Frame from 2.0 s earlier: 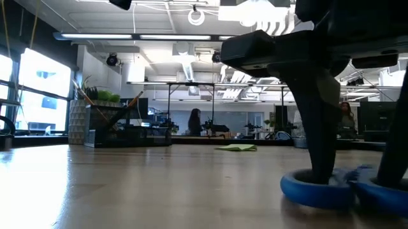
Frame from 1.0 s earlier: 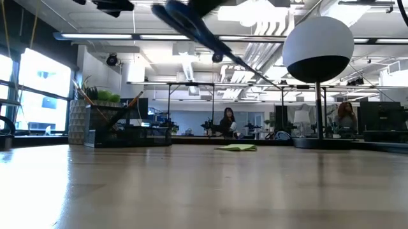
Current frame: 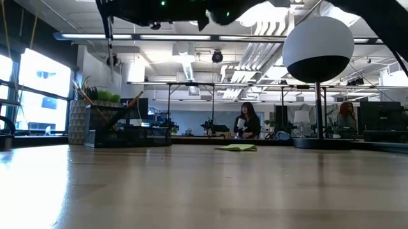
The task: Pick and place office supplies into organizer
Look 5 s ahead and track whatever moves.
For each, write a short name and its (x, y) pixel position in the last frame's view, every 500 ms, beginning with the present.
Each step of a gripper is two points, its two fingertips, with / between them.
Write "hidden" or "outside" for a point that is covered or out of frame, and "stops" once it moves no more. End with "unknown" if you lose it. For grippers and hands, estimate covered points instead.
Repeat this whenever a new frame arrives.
blue-handled scissors: (108, 27) (117, 52) (121, 68) (116, 82) (109, 89) (111, 101) (99, 100) stops
robot's right gripper: (103, 8)/(107, 10) (113, 35)/(118, 36) (122, 48)/(126, 49) (116, 66)/(121, 68) (106, 62)/(116, 66) (105, 76)/(116, 80) (104, 61)/(114, 67) (123, 33)/(132, 38) (212, 108)/(214, 107) (237, 145)/(236, 142) (232, 148)/(232, 144)

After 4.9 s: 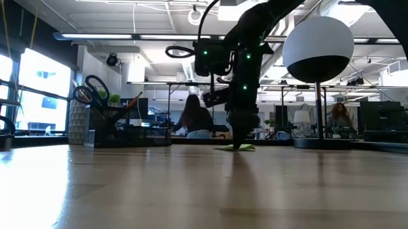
yellow-green sticky note pad: (236, 148) (234, 148) (234, 148) (232, 145) (231, 148) (231, 147) (230, 147) (227, 147) (223, 148) stops
robot's right gripper: (236, 149)/(236, 145) (229, 149)/(229, 146) (226, 153)/(226, 149) (228, 152)/(228, 151) (226, 139)/(226, 139) (243, 133)/(241, 131) (248, 149)/(240, 141) (244, 149)/(240, 145) (233, 147)/(233, 147) (227, 137)/(225, 135) (242, 150)/(236, 142)

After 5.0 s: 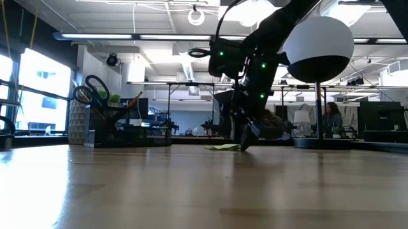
yellow-green sticky note pad: (224, 148) (222, 147) (220, 147) (207, 135) (175, 103) (162, 102) (157, 103) (156, 105) (154, 118) (150, 124) (153, 132)
robot's right gripper: (242, 150)/(236, 142) (235, 148)/(231, 142) (233, 154)/(230, 148) (229, 150)/(228, 149) (187, 103)/(187, 103) (172, 99)/(172, 99) (169, 99)/(169, 99) (166, 101)/(166, 101) (163, 111)/(163, 111) (157, 117)/(157, 116) (159, 123)/(157, 118)

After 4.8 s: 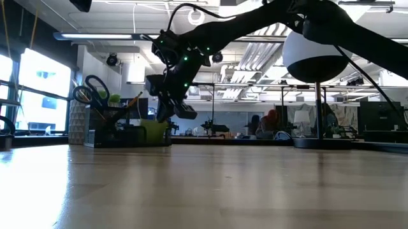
yellow-green sticky note pad: (152, 131) (153, 133) (154, 134) (154, 134) (154, 134) (154, 134) (154, 134) (154, 134) (154, 138) stops
robot's left gripper: outside outside outside (123, 25)/(119, 18) (145, 36)/(145, 36) (169, 88)/(169, 88) (169, 115)/(169, 115) (159, 124)/(159, 124) (153, 126)/(153, 126) (157, 114)/(157, 114) (193, 49)/(193, 49)
robot's right gripper: (159, 121)/(157, 119) (161, 124)/(158, 119) (166, 115)/(164, 111) (214, 104)/(214, 104) (255, 70)/(255, 71) (278, 61)/(277, 61) (287, 71)/(286, 72) (290, 72)/(289, 73) stops

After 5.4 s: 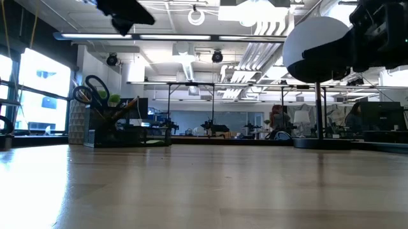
robot's left gripper: (157, 22)/(157, 22) (113, 19)/(113, 19) (72, 12)/(72, 12) (77, 23)/(77, 23) (83, 30)/(83, 30) (96, 36)/(96, 36) (103, 62)/(103, 62) (104, 67)/(104, 67) stops
robot's right gripper: (302, 54)/(302, 54) (302, 54)/(302, 54) (318, 50)/(318, 50) (321, 54)/(321, 54) (321, 57)/(321, 57) stops

